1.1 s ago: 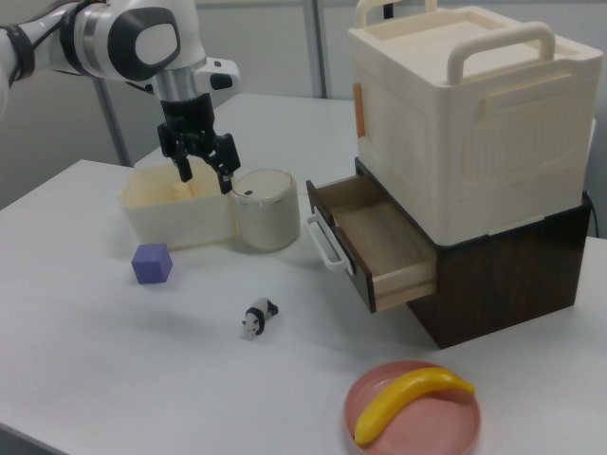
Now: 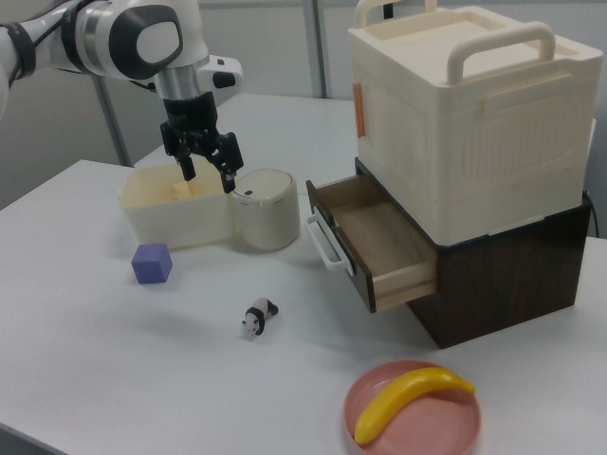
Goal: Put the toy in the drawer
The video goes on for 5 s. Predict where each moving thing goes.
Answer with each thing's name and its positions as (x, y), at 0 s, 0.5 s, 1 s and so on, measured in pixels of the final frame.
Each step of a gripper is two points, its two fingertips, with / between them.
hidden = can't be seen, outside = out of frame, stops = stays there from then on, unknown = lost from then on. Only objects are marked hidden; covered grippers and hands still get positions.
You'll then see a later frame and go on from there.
gripper: (229, 191)/(192, 180) (229, 191)/(192, 180) (225, 197)/(188, 186) (232, 199)/(197, 190) (237, 202)/(201, 193) (239, 258)/(201, 253) (259, 304)/(220, 299) (267, 323)/(230, 320) (263, 311)/(249, 310) (249, 254)/(247, 254) (261, 287)/(234, 285)

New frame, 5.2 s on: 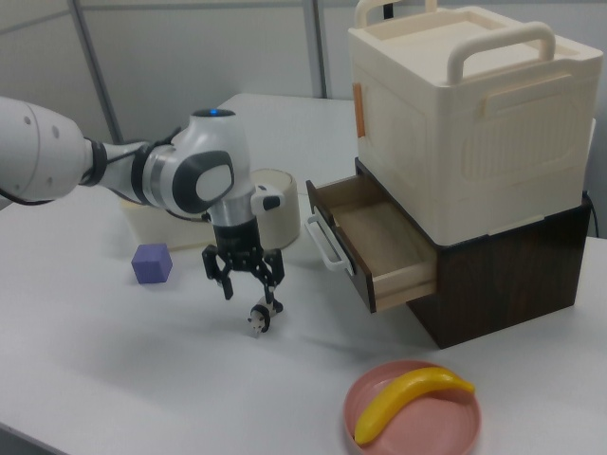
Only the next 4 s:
panda toy: (265, 313) (265, 270) (266, 227) (267, 184) (330, 185) (361, 208) (366, 221) (366, 226) (367, 231)
gripper: (269, 301)/(231, 298) (264, 320)/(245, 319) (267, 263)/(249, 262) (267, 193)/(250, 190) (342, 185)/(326, 180) (363, 218)/(346, 213) (371, 231)/(350, 225) (361, 212)/(323, 198) (273, 197)/(237, 180)

